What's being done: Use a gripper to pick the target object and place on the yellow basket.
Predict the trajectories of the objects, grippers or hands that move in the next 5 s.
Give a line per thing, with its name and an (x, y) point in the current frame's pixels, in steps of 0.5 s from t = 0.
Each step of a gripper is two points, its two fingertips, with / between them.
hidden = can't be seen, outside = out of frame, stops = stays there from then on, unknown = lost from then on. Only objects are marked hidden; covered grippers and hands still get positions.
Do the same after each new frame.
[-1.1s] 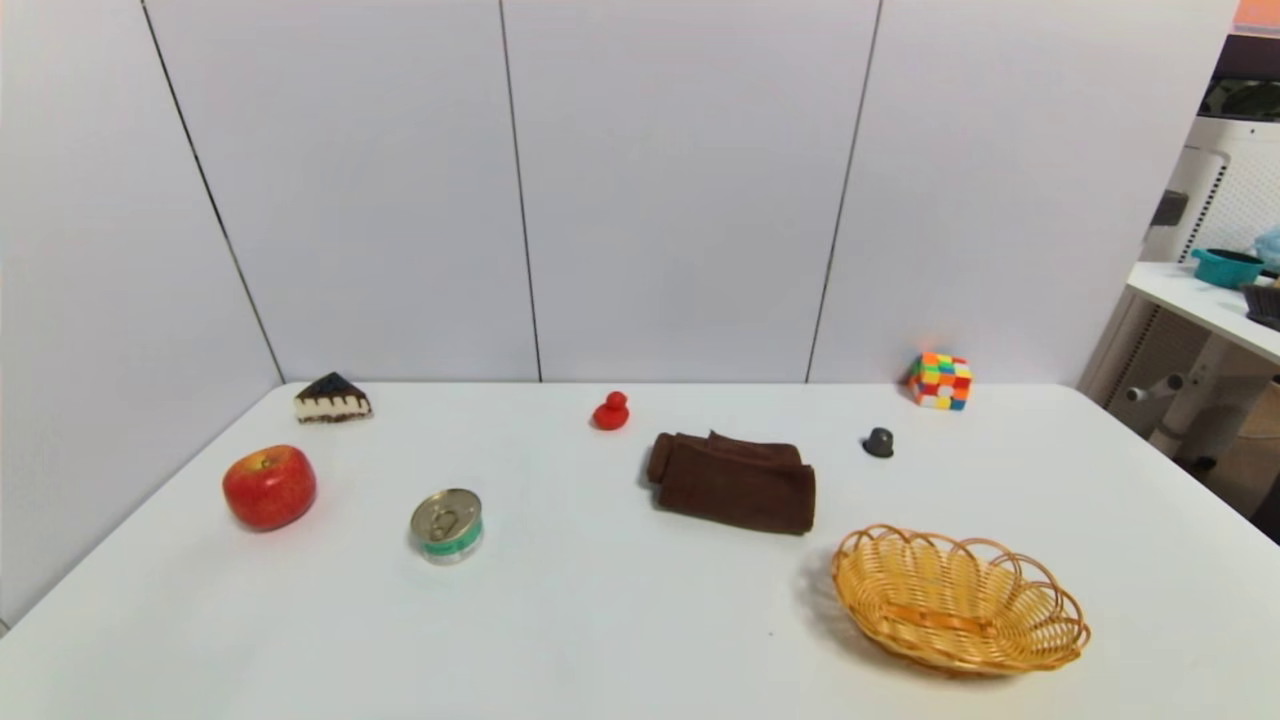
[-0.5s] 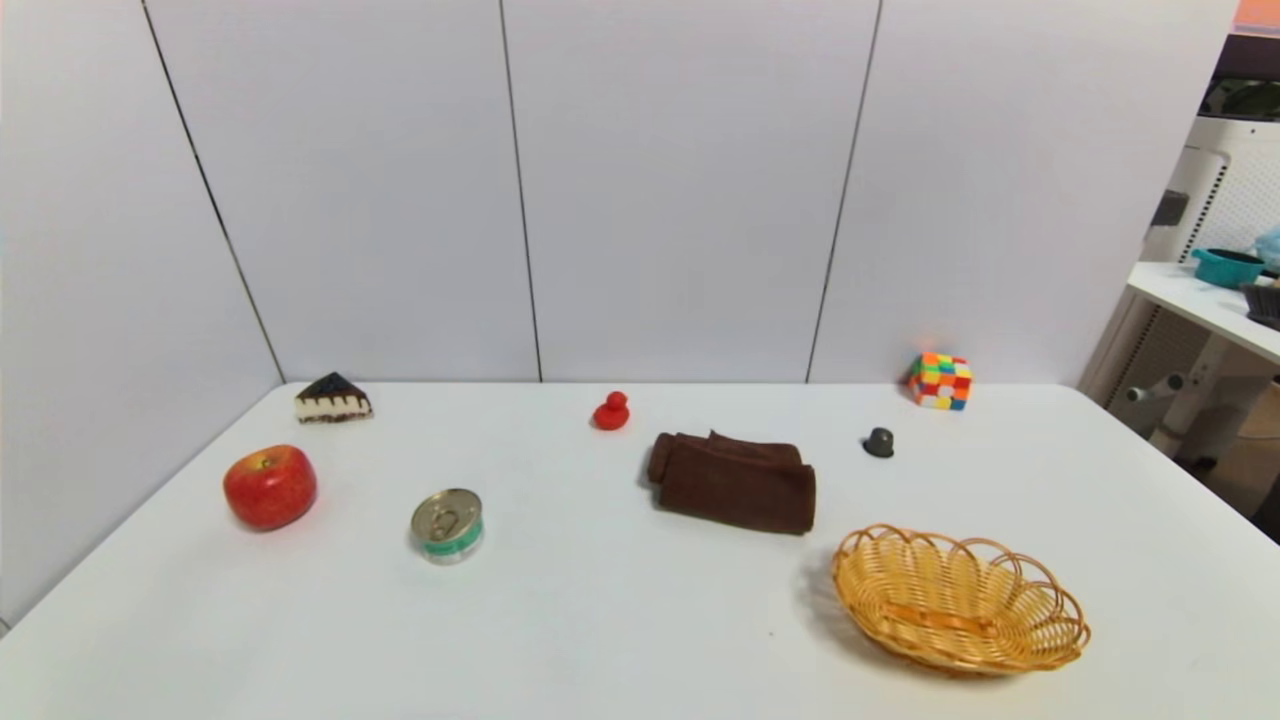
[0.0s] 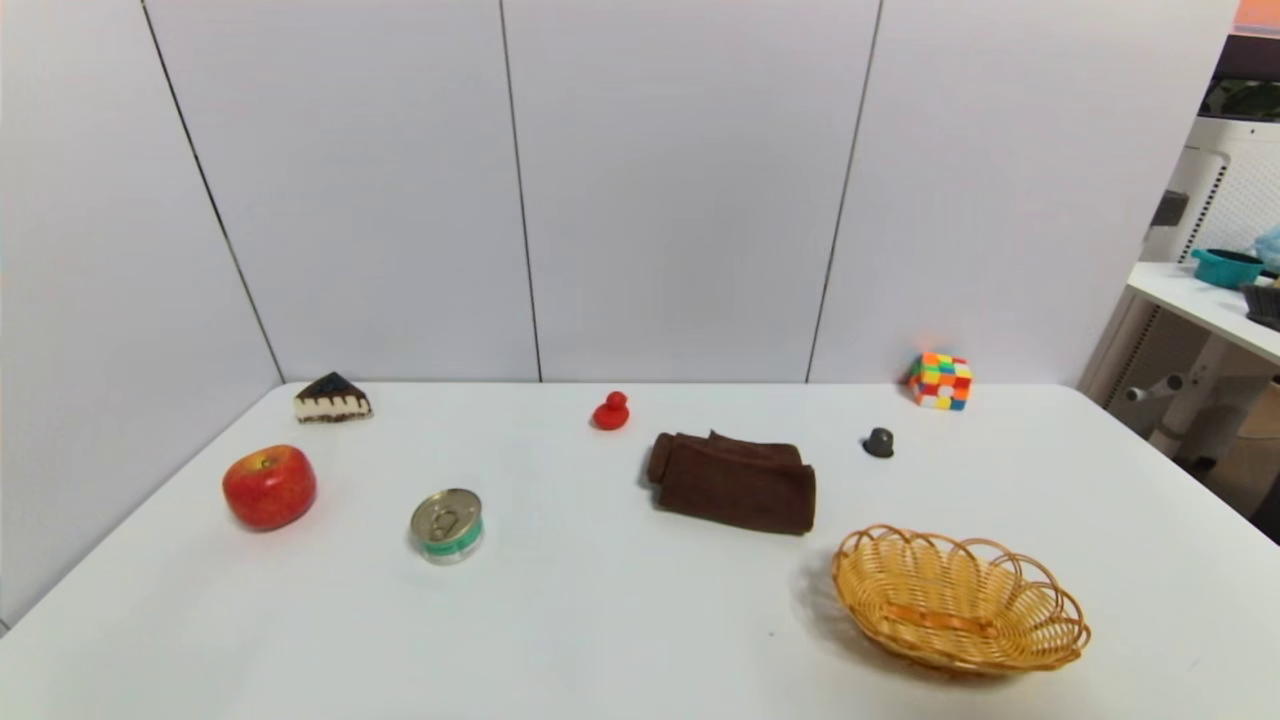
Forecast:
brown folded towel: (734, 482) (734, 482) (734, 482) (734, 482) (734, 482) (734, 482) (734, 482) (733, 482) (730, 481) (737, 458) (760, 380)
robot's right gripper: outside outside (858, 98)/(920, 65) (770, 269)/(812, 225) (736, 390)/(752, 338) (750, 471)/(754, 407) (742, 495)/(743, 426) (735, 510)/(737, 442) (733, 504)/(735, 460) (739, 478)/(739, 465) (762, 388)/(765, 376)

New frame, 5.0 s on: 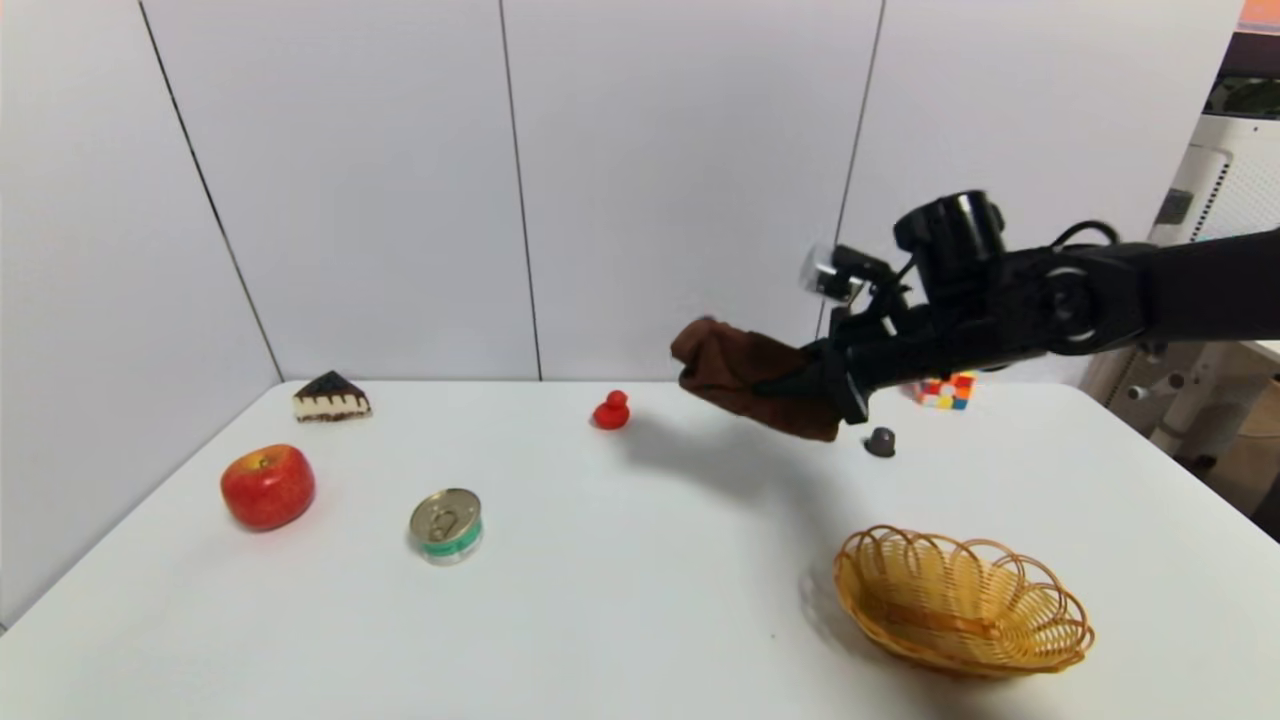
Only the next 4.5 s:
brown folded towel: (760, 380) (896, 350) (1007, 489) (1003, 583) (975, 586) stops
robot's right gripper: (762, 388)/(765, 376) (890, 349)/(893, 334) (1012, 521)/(1010, 497) (1000, 605)/(994, 579) (989, 614)/(973, 546) (996, 561)/(981, 454) (1115, 353)/(1133, 241) outside outside outside

